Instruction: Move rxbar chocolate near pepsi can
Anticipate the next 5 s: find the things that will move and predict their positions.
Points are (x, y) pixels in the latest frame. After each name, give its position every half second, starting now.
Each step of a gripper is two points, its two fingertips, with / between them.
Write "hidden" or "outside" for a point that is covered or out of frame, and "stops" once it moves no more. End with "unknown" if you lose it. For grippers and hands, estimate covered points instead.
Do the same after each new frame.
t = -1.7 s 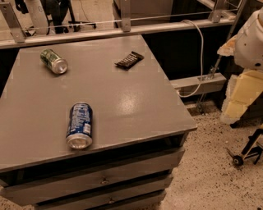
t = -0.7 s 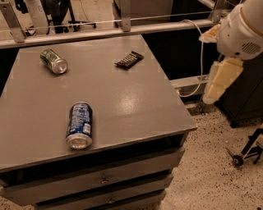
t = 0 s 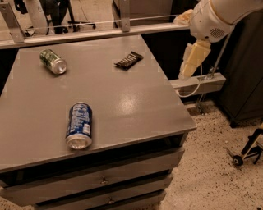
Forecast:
robot gripper with yellow fingers: (183, 78)/(175, 21) (176, 76)/(172, 19) (158, 71)/(158, 20) (138, 67)/(144, 25) (124, 69)/(139, 37) (120, 70)/(132, 44) (121, 67)/(127, 51) (123, 64)/(126, 56) stops

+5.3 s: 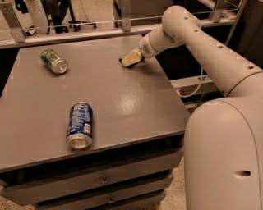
black rxbar chocolate bar: (132, 60) (132, 60) (132, 60) (133, 60) (134, 59) (134, 59) (134, 59) (136, 58) (136, 58) (134, 55) (133, 52)
robot gripper with yellow fingers: (124, 64)/(127, 57) (124, 64)/(127, 57) (124, 64)/(127, 57) (123, 67)/(130, 50) (122, 67)/(133, 44) (121, 65)/(130, 47) (122, 65)/(129, 49) (126, 63)/(129, 54) (127, 62)/(128, 56) (126, 59)/(127, 53) (125, 56)/(126, 50)

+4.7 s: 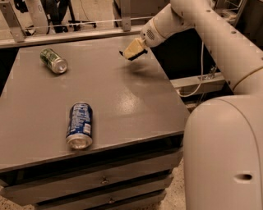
black rxbar chocolate bar: (133, 52) (133, 51) (129, 58) (123, 69) (115, 82) (113, 92) (109, 98) (105, 103) (103, 108) (103, 112) (103, 112)
blue pepsi can: (80, 126) (80, 126) (80, 126) (80, 126) (80, 126) (80, 126) (80, 126) (79, 126) (74, 126) (72, 127) (75, 126)
robot gripper with yellow fingers: (125, 56)/(127, 50) (125, 56)/(126, 50) (122, 62)/(123, 56) (118, 74)/(118, 68) (112, 89)/(111, 82) (111, 99)/(108, 89) (108, 106)/(104, 94) (104, 111)/(99, 97) (104, 114)/(95, 98) (107, 116)/(95, 94) (118, 104)/(106, 74)

